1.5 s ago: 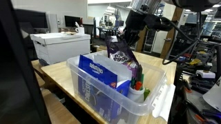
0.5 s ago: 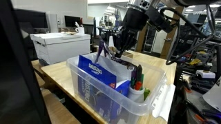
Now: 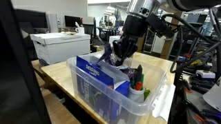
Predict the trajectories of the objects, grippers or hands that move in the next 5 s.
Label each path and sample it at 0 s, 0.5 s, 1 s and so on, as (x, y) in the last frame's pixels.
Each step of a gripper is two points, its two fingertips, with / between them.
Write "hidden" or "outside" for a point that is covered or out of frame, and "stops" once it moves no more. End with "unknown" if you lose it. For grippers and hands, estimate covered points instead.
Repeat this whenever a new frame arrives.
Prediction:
purple Mini Eggs bag: (117, 65) (117, 67) (117, 68) (117, 68) (117, 69) (115, 69) (112, 69) (112, 67) (112, 64) (110, 60) (109, 58)
black robot gripper: (116, 65)/(118, 65) (118, 68)/(121, 69) (121, 72)/(123, 72) (121, 72)/(123, 73) (121, 73)/(123, 74) (119, 72)/(121, 73) (114, 68)/(118, 67) (110, 64)/(120, 59) (107, 60)/(121, 52) (108, 55)/(117, 50) (108, 51)/(112, 50)

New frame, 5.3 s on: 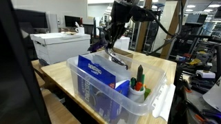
purple Mini Eggs bag: (109, 58) (109, 59) (110, 60) (111, 62) (113, 66) (114, 69) (116, 71) (117, 71) (118, 71) (119, 70) (119, 69)
clear plastic bin: (119, 87) (119, 87) (119, 87) (119, 87) (119, 87) (119, 88) (121, 90) (122, 91) stops
blue Oreo Cakesters box: (102, 87) (102, 87) (102, 87) (102, 87) (102, 87) (102, 88) (102, 90) stops
white cup with markers: (136, 94) (136, 94) (136, 94) (136, 94) (136, 94) (137, 95) (138, 99) (139, 101) stops
black robot gripper: (108, 50)/(110, 50) (107, 49)/(109, 49) (108, 52)/(110, 52) (109, 58)/(111, 59) (110, 65)/(113, 65) (113, 70)/(115, 70) (115, 72)/(117, 72) (117, 73)/(119, 73) (118, 71)/(121, 69) (117, 65)/(122, 60) (117, 59)/(122, 52)

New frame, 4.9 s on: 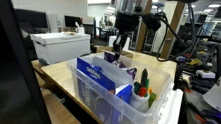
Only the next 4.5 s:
black robot gripper: (116, 60)/(122, 53) (120, 52)/(126, 46) (126, 46)/(131, 40) (135, 40)/(139, 35) (141, 34)/(145, 30) (145, 29)/(150, 27) (148, 28)/(152, 26) (149, 28)/(153, 26) stops

